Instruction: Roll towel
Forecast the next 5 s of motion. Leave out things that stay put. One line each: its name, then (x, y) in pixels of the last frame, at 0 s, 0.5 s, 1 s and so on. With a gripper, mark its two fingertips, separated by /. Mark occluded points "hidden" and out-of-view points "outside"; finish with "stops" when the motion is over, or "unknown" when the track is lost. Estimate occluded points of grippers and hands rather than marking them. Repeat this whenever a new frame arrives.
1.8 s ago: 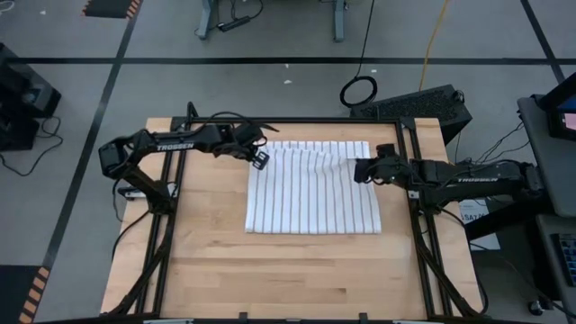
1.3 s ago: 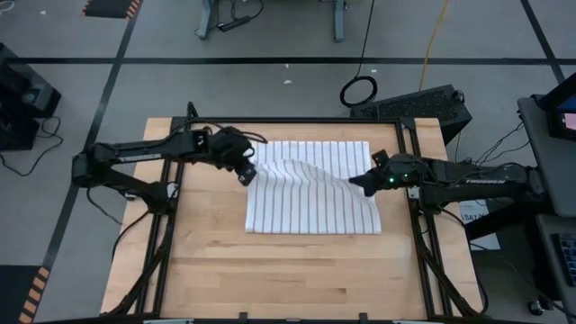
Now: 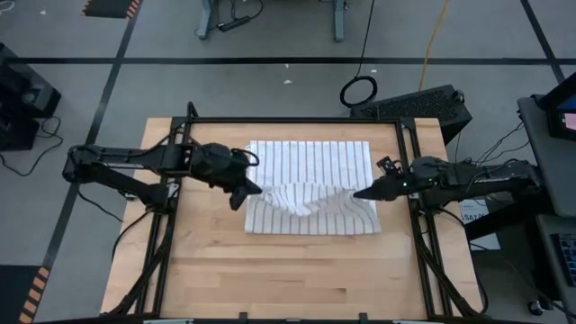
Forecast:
white striped towel: (312, 188) (315, 197) (317, 205) (320, 213) (318, 211) (318, 206) stops
robot's left gripper: (262, 191)/(262, 191) (253, 218)/(253, 218) (249, 224)/(249, 224) (268, 243)/(268, 243) (259, 198)/(259, 198) (263, 173)/(263, 173) (263, 211)/(263, 211) (255, 191)/(255, 191) (260, 179)/(260, 179) (256, 166)/(256, 166) (258, 165)/(258, 165)
robot's right gripper: (353, 196)/(353, 196) (377, 218)/(377, 218) (392, 226)/(392, 226) (403, 248)/(403, 248) (384, 211)/(384, 211) (387, 178)/(388, 178) (385, 217)/(385, 217) (384, 188)/(384, 187) (382, 177)/(382, 177) (380, 168)/(380, 168) (379, 167)/(379, 167)

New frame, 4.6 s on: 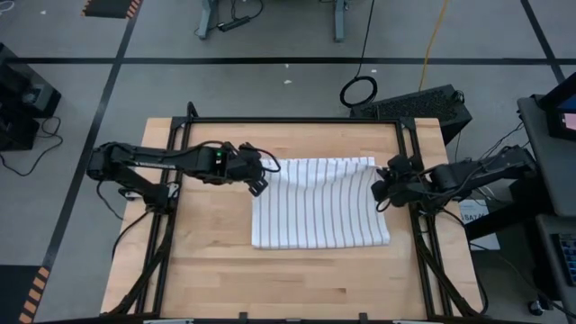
robot's left gripper: (256, 164)/(256, 164) (260, 164)/(260, 164) (262, 157)/(262, 157) (267, 154)/(267, 154) (266, 156)/(266, 156) (262, 156)/(262, 156) (257, 149)/(261, 154) (260, 143)/(267, 147) (269, 162)/(274, 167) (260, 164)/(265, 169) (266, 175)/(270, 180)
robot's right gripper: (378, 169)/(379, 169) (380, 166)/(380, 166) (375, 164)/(377, 162) (374, 161)/(382, 156) (387, 146)/(396, 142) (389, 142)/(398, 139) (386, 146)/(395, 143) (384, 147)/(393, 144) (372, 160)/(377, 160) (367, 160)/(370, 160) (362, 168)/(365, 168)

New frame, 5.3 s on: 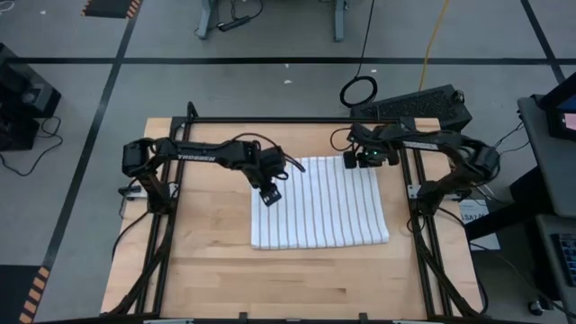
white striped towel: (316, 202) (316, 202) (316, 202) (316, 202) (315, 202) (307, 207) (296, 212) stops
robot's left gripper: (269, 188)/(273, 194) (290, 210)/(293, 217) (286, 223)/(289, 230) (287, 237)/(290, 245) (273, 242)/(274, 248) (256, 251)/(256, 254) (240, 242)/(240, 246) (246, 228)/(250, 235) (269, 230)/(274, 235) (245, 246)/(251, 249) (233, 241)/(235, 242)
robot's right gripper: (364, 166)/(367, 166) (356, 181)/(357, 179) (360, 202)/(360, 202) (353, 215)/(353, 215) (348, 220)/(348, 220) (343, 218)/(343, 218) (341, 217)/(341, 217) (342, 216)/(342, 216) (339, 207)/(339, 207) stops

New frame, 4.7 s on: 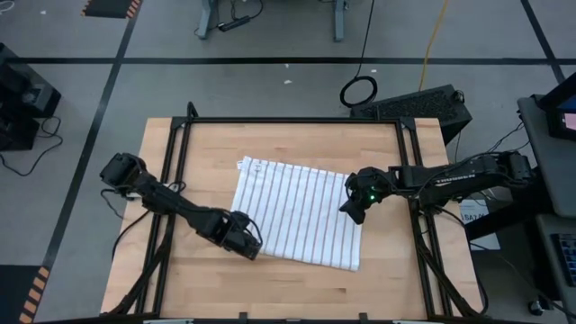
robot's left gripper: (240, 244)/(244, 246) (229, 243)/(229, 243) (231, 242)/(231, 242) (236, 222)/(236, 222) (237, 225)/(237, 225) (246, 220)/(246, 220) (238, 230)/(238, 230) (236, 226)/(236, 226) (227, 220)/(228, 220) (248, 224)/(248, 224) (251, 235)/(252, 235)
robot's right gripper: (340, 210)/(340, 210) (339, 208)/(339, 208) (335, 207)/(335, 207) (317, 200)/(317, 200) (281, 215)/(281, 215) (263, 230)/(263, 230) (262, 246)/(262, 246) (259, 247)/(259, 247) (263, 245)/(263, 245) (259, 243)/(259, 243) (264, 232)/(264, 232)

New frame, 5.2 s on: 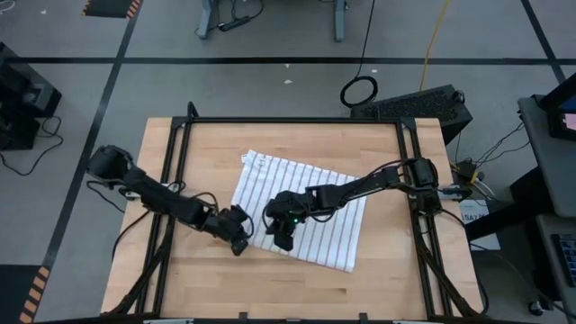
robot's left gripper: (248, 237)/(249, 237) (235, 236)/(236, 236) (222, 221)/(226, 222) (198, 221)/(214, 222) (207, 218)/(222, 218) (205, 219)/(221, 220) (211, 223)/(223, 225) (216, 224)/(218, 224) (214, 218)/(215, 218) stops
robot's right gripper: (266, 232)/(266, 232) (277, 223)/(277, 223) (290, 192)/(290, 192) (291, 192)/(291, 192) (293, 195)/(293, 195) (294, 195)/(294, 195) (293, 195)/(293, 195) (292, 195)/(292, 195) (289, 189)/(289, 189) (263, 142)/(265, 141) (264, 149)/(267, 143)

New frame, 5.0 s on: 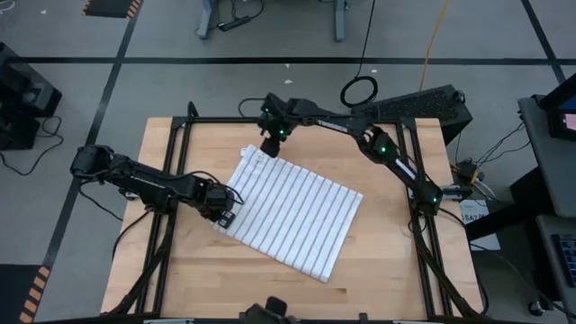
white striped towel: (288, 212) (288, 212) (288, 212) (288, 212) (288, 212) (287, 212) (287, 211) (286, 211) (285, 213) (287, 224) (290, 233)
robot's left gripper: (217, 216)/(217, 216) (218, 217)/(218, 217) (218, 217)/(219, 217) (218, 217)/(219, 217) (218, 217)/(219, 217) (217, 215)/(217, 216) (217, 209)/(217, 210) (217, 208)/(220, 211) (204, 210)/(211, 215) (215, 199)/(218, 201) (217, 189)/(221, 191)
robot's right gripper: (264, 149)/(267, 143) (269, 164)/(271, 158) (255, 167)/(258, 160) (264, 160)/(269, 154) (269, 167)/(274, 160) (276, 174)/(280, 167) (278, 182)/(283, 175) (288, 212)/(291, 204) (294, 216)/(294, 215) (296, 229)/(296, 229) (296, 234)/(296, 234)

